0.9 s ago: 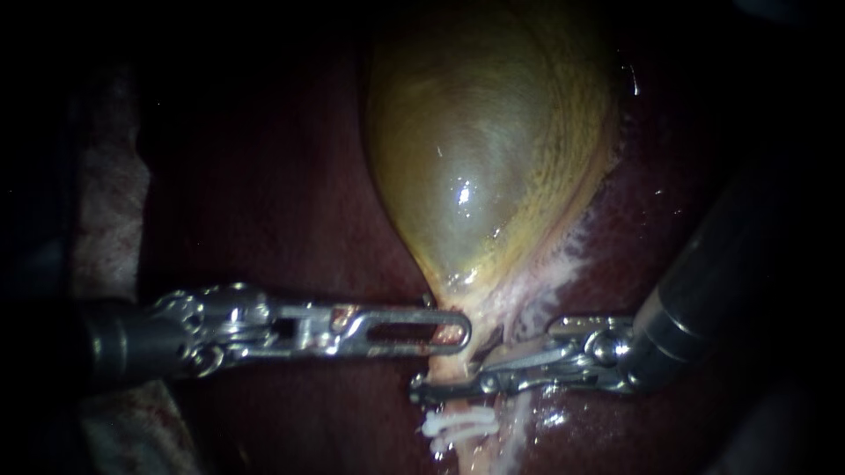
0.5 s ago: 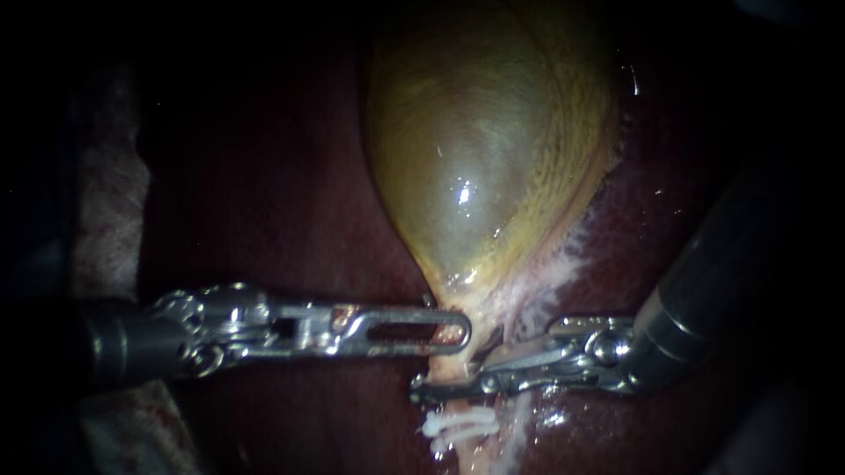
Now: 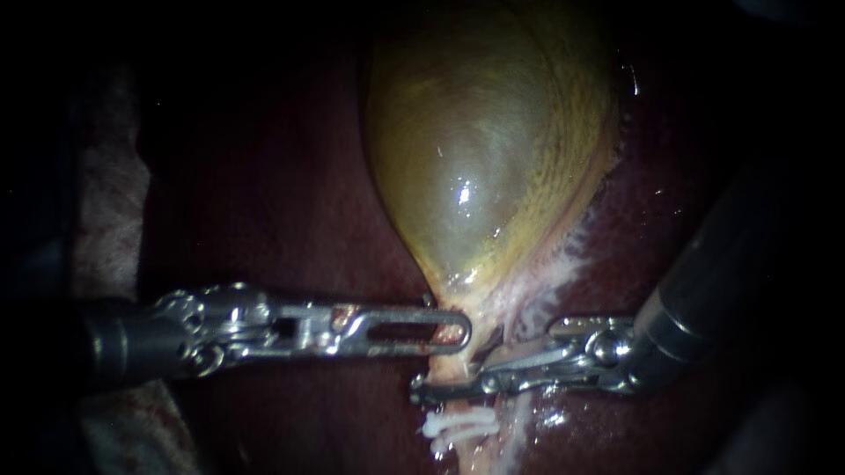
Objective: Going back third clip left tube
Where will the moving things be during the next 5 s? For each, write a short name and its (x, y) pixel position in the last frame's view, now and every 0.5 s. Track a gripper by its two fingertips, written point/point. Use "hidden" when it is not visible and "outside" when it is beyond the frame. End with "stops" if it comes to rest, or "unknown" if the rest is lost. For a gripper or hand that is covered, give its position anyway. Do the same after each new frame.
white surgical clip: (446, 385) (454, 384) (450, 384) (449, 384) (449, 384) (449, 382) (449, 380) (449, 378) (453, 376) (470, 370) (483, 365)
white surgical clip: (458, 418) (465, 420) (465, 420) (465, 420) (464, 419) (463, 417) (463, 416) (463, 415) (465, 414) (475, 410) (483, 406)
white surgical clip: (463, 435) (469, 435) (468, 434) (467, 434) (467, 434) (467, 433) (467, 431) (468, 431) (470, 428) (477, 426) (483, 424)
left gripper: (470, 331)/(465, 325) (474, 329)/(469, 322) (474, 327)/(469, 321) (474, 327)/(469, 321) (474, 327)/(469, 320) (474, 326)/(468, 319) (473, 324)/(467, 318) (473, 323)/(468, 316) (477, 322)/(472, 315) (494, 320)/(488, 313) (508, 315)/(502, 309)
right gripper: (412, 397)/(416, 381) (424, 412)/(425, 389) (416, 419)/(427, 379) (435, 420)/(446, 364) (466, 419)/(472, 357) (525, 407)/(522, 344) (584, 394)/(578, 324) (582, 391)/(576, 318) (579, 392)/(573, 320) stops

